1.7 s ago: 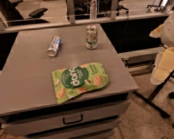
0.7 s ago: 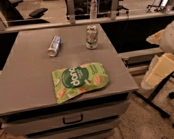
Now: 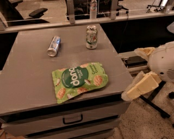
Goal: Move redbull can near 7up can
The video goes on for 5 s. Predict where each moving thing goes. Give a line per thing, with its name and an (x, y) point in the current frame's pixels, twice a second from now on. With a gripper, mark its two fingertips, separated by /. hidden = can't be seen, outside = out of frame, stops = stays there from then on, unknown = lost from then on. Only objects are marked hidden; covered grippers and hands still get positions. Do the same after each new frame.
robot gripper: (123, 97)/(135, 51) (112, 98)/(125, 49) (101, 98)/(114, 47) (86, 98)/(103, 49) (63, 96)/(85, 51) (51, 93)/(80, 53) (39, 90)/(76, 55) (38, 89)/(76, 55) (36, 86)/(74, 55) (34, 83)/(73, 54) (34, 78)/(71, 52)

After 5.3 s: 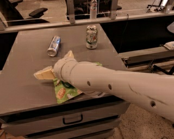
blue and silver Red Bull can: (54, 46) (54, 46) (54, 46) (54, 46) (54, 46) (54, 46) (54, 46) (52, 43) (55, 35) (60, 34) (59, 34)
robot gripper: (35, 75)/(71, 51) (32, 68)/(68, 47) (29, 62)/(65, 43) (27, 57)/(64, 41) (27, 55)/(65, 41) (28, 53)/(65, 42) (29, 53)/(63, 44) (37, 50)/(54, 47) (43, 49)/(48, 48) (46, 49)/(52, 47) (48, 48)/(53, 47)

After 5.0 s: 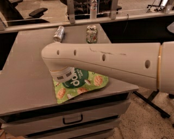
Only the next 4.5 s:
blue and silver Red Bull can: (59, 34) (61, 34) (59, 34) (59, 34) (59, 34) (59, 34) (59, 34) (57, 33) (55, 31) (53, 30)
robot gripper: (48, 48)/(53, 47) (46, 47)/(52, 46) (40, 45)/(56, 40) (33, 45)/(64, 35) (32, 44)/(67, 34) (35, 42)/(67, 34) (39, 39)/(67, 34) (45, 36)/(61, 34) (48, 34)/(59, 32) (50, 32)/(57, 31)

